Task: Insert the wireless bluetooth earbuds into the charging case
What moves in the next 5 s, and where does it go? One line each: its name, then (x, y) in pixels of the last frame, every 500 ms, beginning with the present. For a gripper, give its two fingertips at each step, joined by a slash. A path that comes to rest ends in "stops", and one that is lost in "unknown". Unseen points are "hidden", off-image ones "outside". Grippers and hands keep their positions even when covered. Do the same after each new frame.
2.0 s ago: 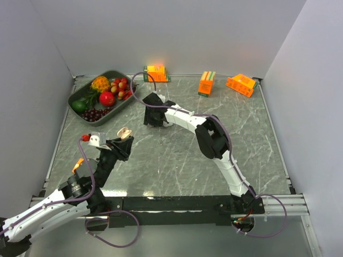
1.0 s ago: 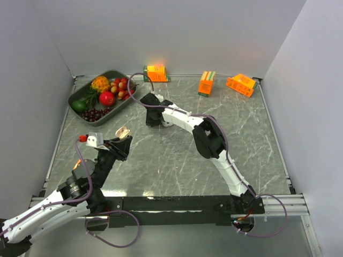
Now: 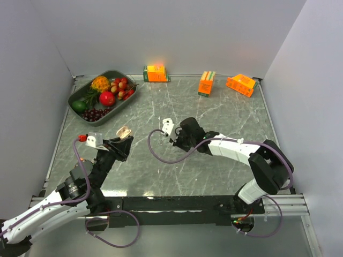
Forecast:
robot's right gripper: (177, 145)/(178, 144) (171, 142)/(171, 142) (162, 126)/(168, 119) (161, 139)/(171, 128) (164, 142)/(171, 135) (164, 139)/(169, 134) (162, 142)/(171, 138) (157, 147)/(168, 144) (177, 131)/(177, 131) (165, 134)/(176, 129) (163, 140)/(172, 135)

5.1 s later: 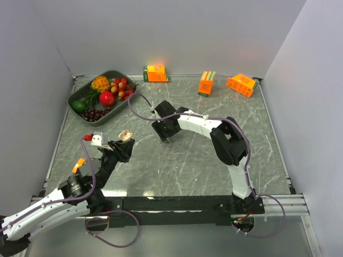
beige charging case: (125, 136) (125, 136) (126, 137) (126, 137) (126, 136) (137, 136) (156, 135) (168, 129) (171, 127) stops
robot's left gripper: (129, 139)/(134, 139) (129, 139)/(134, 140) (129, 140)/(134, 140) (130, 140)/(134, 140) (129, 139)/(133, 140) (135, 136)/(139, 137) (159, 137)/(163, 140) (172, 131)/(175, 134) (177, 129)/(180, 133) stops
robot's right gripper: (163, 141)/(171, 135) (164, 140)/(170, 135) (166, 139)/(169, 136) (167, 138)/(169, 137) (169, 134)/(171, 133) (172, 116)/(175, 115) (176, 117)/(179, 116) (176, 123)/(179, 122) (171, 122)/(174, 121) stops

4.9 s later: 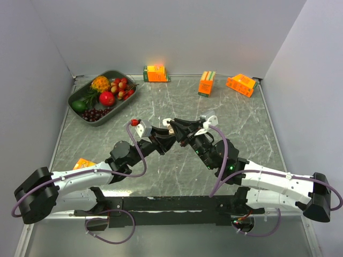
beige charging case: (171, 129) (171, 129) (171, 129) (171, 128) (171, 128) (172, 128) (172, 130) (173, 131) (172, 133) (169, 136) (168, 137)
robot's left gripper: (178, 131)/(181, 134) (178, 131)/(181, 134) (178, 131)/(181, 134) (177, 130)/(180, 134) (177, 130)/(180, 134) (177, 130)/(180, 134) (177, 130)/(180, 134) (176, 132)/(179, 135) (174, 137)/(177, 141) (173, 139)/(176, 143) (171, 137)/(174, 141)
robot's right gripper: (171, 120)/(174, 119) (170, 122)/(173, 120) (170, 124)/(173, 122) (171, 124)/(174, 123) (171, 125)/(174, 123) (170, 126)/(173, 124) (167, 128)/(179, 122) (180, 110)/(197, 104) (169, 121)/(180, 114) (167, 129)/(177, 122) (170, 133)/(179, 126)

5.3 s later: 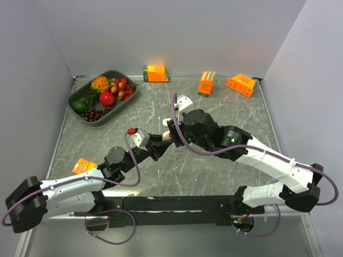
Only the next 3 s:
beige charging case: (168, 136) (168, 134) (168, 127) (164, 137) stops
robot's left gripper: (170, 136)/(173, 140) (169, 135)/(173, 139) (167, 136)/(170, 136) (163, 143)/(167, 142) (164, 141)/(167, 140) (160, 143)/(166, 142) (150, 148)/(157, 146)
robot's right gripper: (170, 134)/(180, 127) (176, 131)/(187, 124) (190, 129)/(204, 126) (190, 132)/(204, 129) stops

